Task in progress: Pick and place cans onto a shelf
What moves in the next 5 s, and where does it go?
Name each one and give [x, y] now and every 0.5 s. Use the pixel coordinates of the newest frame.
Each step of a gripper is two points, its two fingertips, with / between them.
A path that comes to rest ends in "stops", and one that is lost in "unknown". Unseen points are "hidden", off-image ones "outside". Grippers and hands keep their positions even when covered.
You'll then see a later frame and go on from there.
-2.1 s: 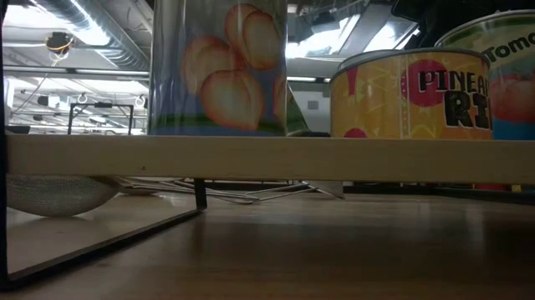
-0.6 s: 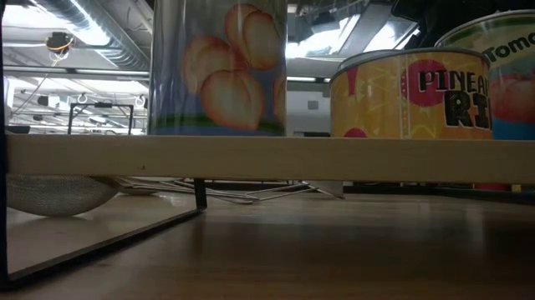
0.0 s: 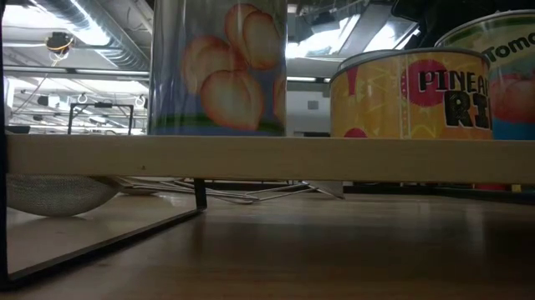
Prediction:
robot's left gripper: [224, 35]/[215, 21] outside outside outside [129, 12]/[123, 8] [133, 52]/[128, 50] [137, 59]/[132, 56] [137, 59]/[132, 56] [137, 59]/[132, 57] [137, 62]/[132, 59] [136, 67]/[132, 64]
robot's right gripper: [404, 65]/[397, 74] [404, 65]/[397, 74] [406, 68]/[399, 76] [406, 67]/[399, 76] [406, 67]/[399, 76] [405, 67]/[398, 76] outside outside [438, 24]/[426, 30] [436, 43]/[424, 49] [456, 21]/[443, 28]

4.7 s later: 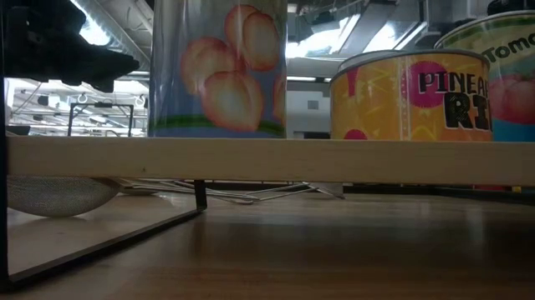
robot's right gripper: [448, 24]/[435, 30] [445, 40]/[434, 46] [435, 52]/[425, 58] [435, 52]/[425, 58] [435, 52]/[425, 58] [435, 52]/[425, 58] [435, 52]/[425, 58] [414, 69]/[410, 72] [414, 73]/[410, 76] [409, 76]/[407, 78] [409, 75]/[407, 78]

